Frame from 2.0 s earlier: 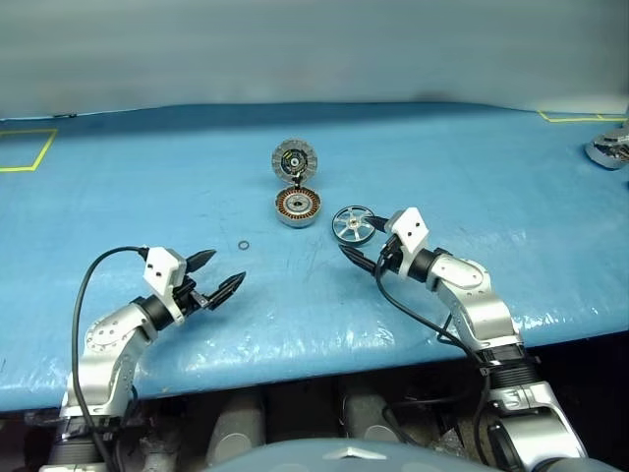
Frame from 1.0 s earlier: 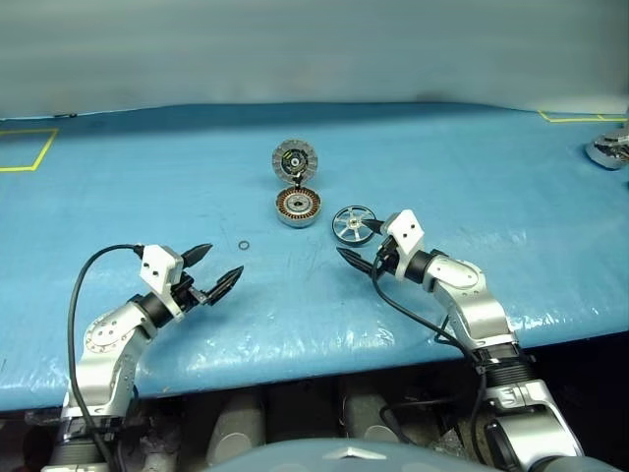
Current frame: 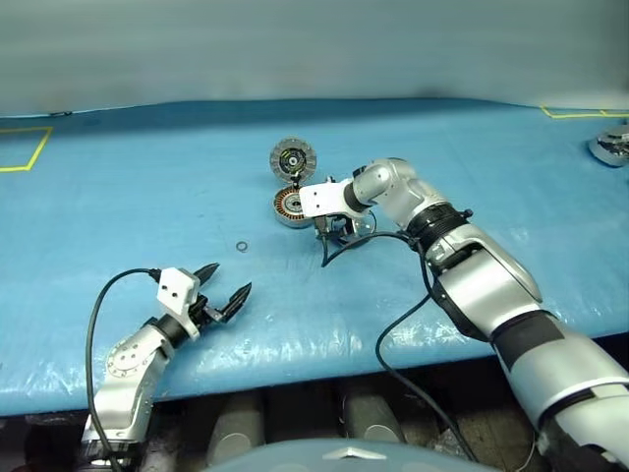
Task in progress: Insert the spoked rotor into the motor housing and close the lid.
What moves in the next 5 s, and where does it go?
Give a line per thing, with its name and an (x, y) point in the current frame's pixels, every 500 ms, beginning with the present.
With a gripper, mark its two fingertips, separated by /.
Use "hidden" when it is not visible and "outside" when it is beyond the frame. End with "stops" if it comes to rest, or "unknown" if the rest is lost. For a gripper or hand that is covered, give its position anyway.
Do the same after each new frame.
motor housing with copper coils: (296, 206) (293, 207) (292, 207) (292, 209) (292, 214) (288, 225) (284, 269) (273, 276) stops
round metal motor lid: (293, 160) (289, 160) (288, 160) (286, 162) (286, 166) (290, 178) (288, 220) (263, 225) stops
left gripper: (219, 264)/(252, 282) (218, 270)/(251, 288) (215, 275)/(249, 291) (208, 271)/(243, 288) (194, 271)/(230, 287) (192, 265)/(228, 283) (192, 261)/(227, 280) (186, 264)/(222, 282) (199, 233)/(234, 254) (223, 236)/(249, 262) (230, 242)/(248, 258)
right gripper: (325, 202)/(317, 234) (306, 197)/(298, 228) (303, 199)/(296, 230) (301, 202)/(295, 233) (298, 205)/(291, 234) (293, 214)/(286, 245) (290, 261)/(283, 296) (266, 272)/(258, 314) (296, 230)/(281, 265) (330, 246)/(316, 273) (340, 285)/(326, 307)

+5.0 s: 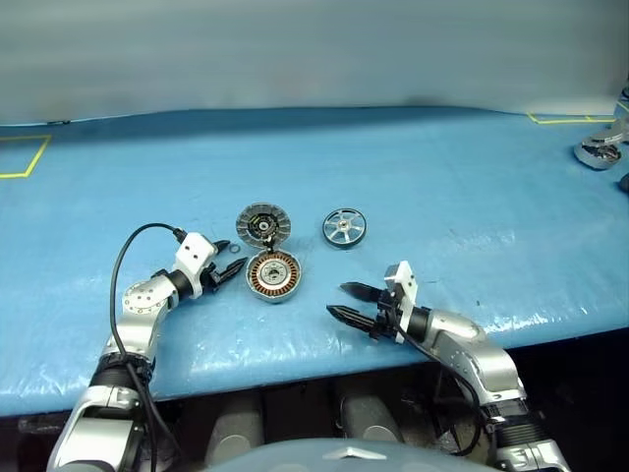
small ring washer: (234, 249) (235, 248) (234, 247) (232, 246) (232, 246) (235, 243) (234, 248) (237, 260) (271, 260) (277, 268) (277, 269)
left gripper: (230, 242)/(248, 258) (236, 245)/(240, 251) (228, 241)/(234, 248) (220, 238)/(227, 245) (224, 241)/(237, 253) (234, 237)/(244, 245) (232, 244)/(240, 250) (236, 255)/(243, 265) (271, 253)/(275, 265) (277, 263)/(280, 273) (277, 263)/(281, 274)
right gripper: (340, 285)/(326, 307) (339, 277)/(324, 300) (336, 275)/(321, 298) (334, 273)/(317, 295) (333, 272)/(316, 294) (334, 272)/(318, 294) (334, 271)/(318, 294) (330, 273)/(316, 299) (332, 269)/(316, 296) stops

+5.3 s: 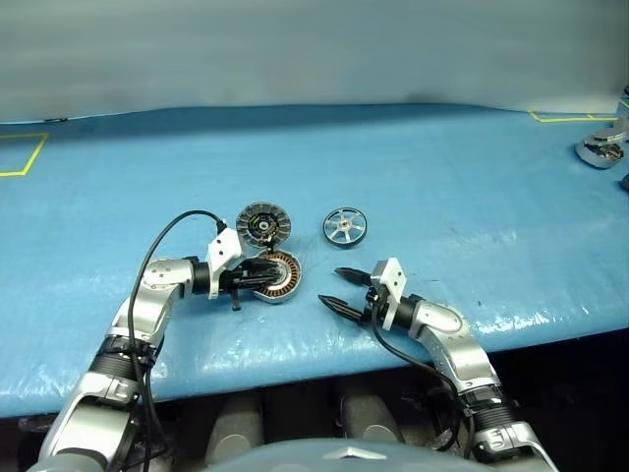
left gripper: (277, 264)/(281, 274) (276, 256)/(282, 274) (276, 251)/(283, 271) (284, 263)/(285, 271) (288, 264)/(288, 270) (285, 244)/(287, 248) (274, 255)/(276, 259) (262, 265)/(265, 269) (256, 267)/(259, 271) (254, 268)/(257, 272) (251, 268)/(254, 272)
right gripper: (334, 269)/(318, 295) (332, 271)/(316, 297) (331, 271)/(316, 298) (331, 271)/(316, 298) (331, 271)/(316, 298) (336, 265)/(319, 292) (357, 233)/(335, 261) (378, 201)/(352, 231) (361, 204)/(345, 238) (356, 209)/(342, 242) (345, 222)/(338, 242)

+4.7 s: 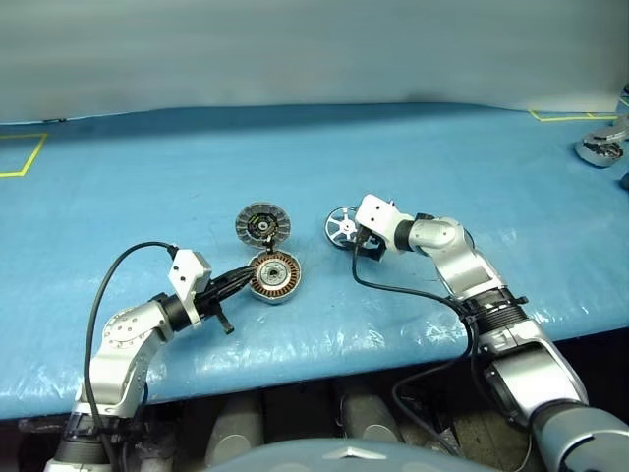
spoked rotor: (346, 227) (332, 235) (316, 245) (300, 255) (282, 263) (277, 265) (273, 267) (273, 272) stops
left gripper: (254, 267)/(257, 271) (250, 269)/(252, 273) (246, 272)/(249, 275) (242, 274)/(245, 277) (246, 274)/(249, 278) (247, 276)/(250, 280) (241, 280)/(244, 283) stops
right gripper: (356, 209)/(341, 242) (339, 226)/(332, 246) (323, 235)/(316, 254) (308, 244)/(301, 263) (290, 250)/(286, 270) (284, 252)/(281, 272) (284, 252)/(281, 276) (281, 248)/(277, 274) (274, 259)/(274, 263) (277, 264)/(277, 266) (296, 218)/(294, 222)

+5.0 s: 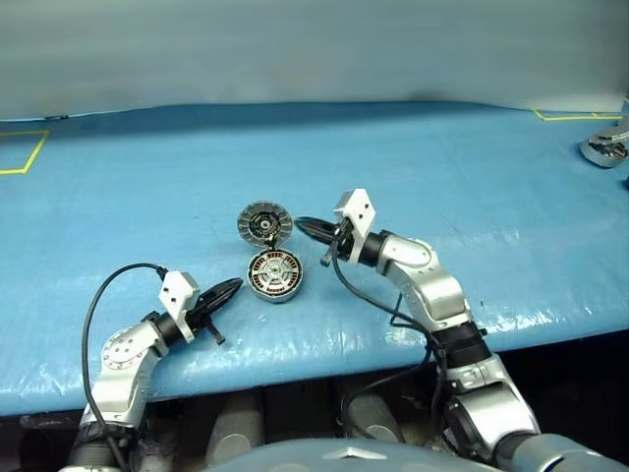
round metal motor lid: (263, 225) (260, 231) (266, 263) (267, 271) (268, 271) (268, 271) (270, 270) (274, 272) stops
left gripper: (241, 278)/(243, 281) (236, 278)/(238, 282) (227, 284)/(230, 288) (226, 278)/(229, 281) (237, 276)/(240, 280) stops
right gripper: (296, 218)/(294, 222) (287, 205)/(285, 208) (251, 246)/(250, 251) (265, 266)/(264, 270) (269, 235)/(255, 265) (268, 246)/(251, 280) (268, 250)/(254, 279) (271, 252)/(257, 283) (271, 254)/(260, 286) stops

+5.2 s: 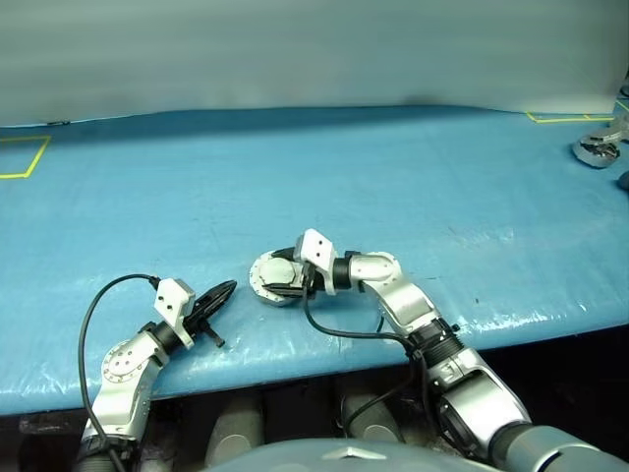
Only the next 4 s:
motor housing with copper coils: (277, 279) (278, 277) (279, 275) (280, 275) (283, 276) (285, 277) (286, 274) (287, 269) (287, 265)
round metal motor lid: (276, 274) (278, 271) (278, 270) (279, 270) (282, 271) (284, 272) (285, 270) (286, 265) (287, 261)
left gripper: (234, 280)/(237, 283) (233, 270)/(236, 274) (243, 265)/(246, 268) (258, 268)/(261, 272) (257, 269)/(260, 273) (260, 270)/(263, 274) (259, 267)/(262, 271) (256, 262)/(259, 265) (253, 257)/(256, 260)
right gripper: (271, 254)/(261, 286) (272, 251)/(262, 284) (272, 250)/(263, 283) (273, 250)/(264, 283) (278, 247)/(266, 282) (307, 241)/(290, 264) (319, 243)/(304, 255) (313, 251)/(304, 258) (307, 258)/(304, 261)

